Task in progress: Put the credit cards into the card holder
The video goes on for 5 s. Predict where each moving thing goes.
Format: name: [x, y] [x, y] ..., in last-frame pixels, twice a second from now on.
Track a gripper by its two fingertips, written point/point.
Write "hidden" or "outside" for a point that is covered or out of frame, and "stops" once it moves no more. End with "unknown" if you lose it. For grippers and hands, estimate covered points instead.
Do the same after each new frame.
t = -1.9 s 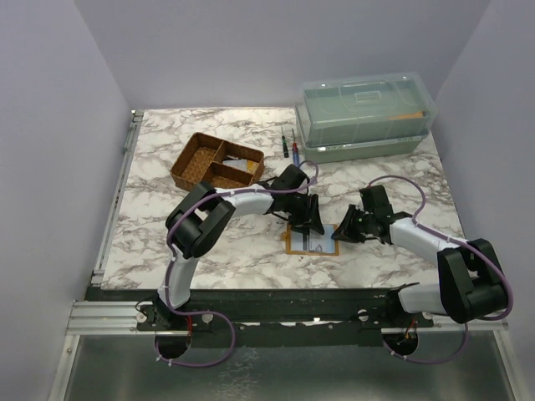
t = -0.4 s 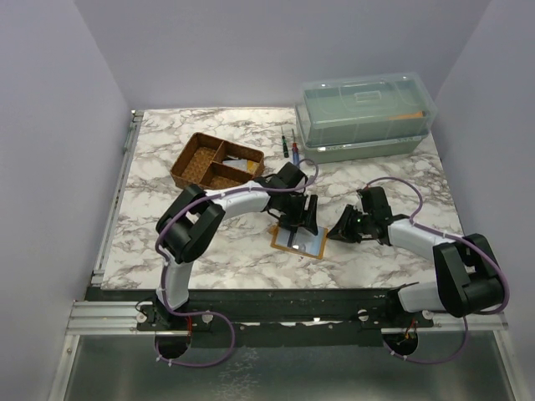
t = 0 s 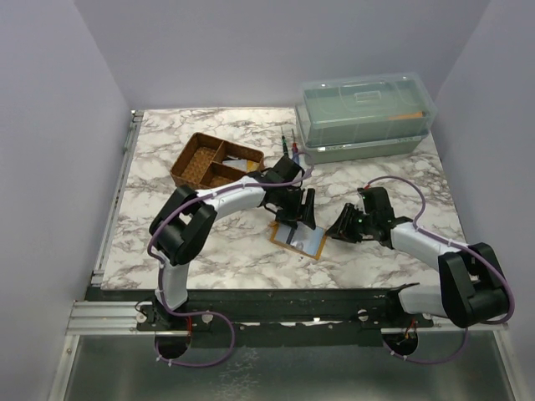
robot's left gripper: [298, 227]/[315, 227] [293, 228]/[309, 228] [304, 240]/[313, 240] [292, 222]/[307, 220] [275, 230]/[290, 231] [274, 242]/[281, 241] [280, 241]/[283, 240] [282, 242]/[285, 241] [282, 242]/[285, 241] [283, 241]/[286, 240] [287, 237]/[290, 236]
robot's right gripper: [327, 233]/[332, 235] [321, 233]/[329, 237] [316, 234]/[321, 237] [322, 232]/[330, 235] [321, 236]/[333, 242] [313, 237]/[325, 244] [316, 240]/[327, 247] [318, 249]/[329, 258] [315, 253]/[327, 262] [310, 244]/[322, 255] [309, 235]/[322, 243]

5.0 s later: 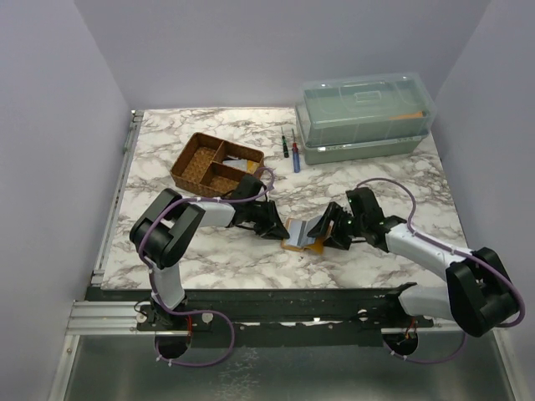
robot's left gripper: [287, 237]/[290, 236] [288, 237]/[290, 236] [288, 237]/[290, 236] [291, 240]/[293, 239] [281, 239]/[292, 235] [280, 234]/[288, 232] [281, 226]/[288, 225] [279, 227]/[282, 227] stops
robot's right gripper: [309, 234]/[322, 243] [300, 231]/[315, 238] [302, 231]/[319, 238] [292, 228]/[308, 234] [289, 231]/[306, 235] [288, 230]/[296, 233] [293, 236]/[296, 237] stops

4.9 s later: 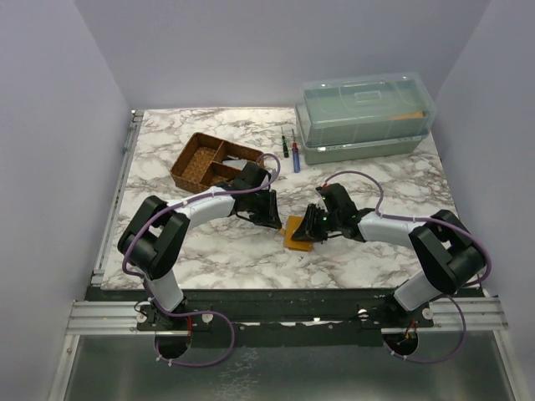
robot's left gripper: [278, 227]/[282, 226] [279, 228]/[280, 228] [280, 228]/[280, 228] [286, 228]/[286, 228] [289, 232]/[289, 232] [291, 230]/[291, 230] [291, 230]/[291, 230] [293, 231]/[293, 231] [298, 232]/[298, 232] [295, 198]/[310, 197] [272, 121]/[298, 134]
robot's right gripper: [293, 237]/[295, 238] [293, 237]/[295, 238] [297, 230]/[301, 232] [296, 230]/[297, 230] [295, 230]/[296, 230] [294, 230]/[295, 230] [294, 229]/[295, 230] [295, 230]/[296, 230] [300, 228]/[301, 229] [319, 193]/[335, 195] [377, 149]/[411, 149]

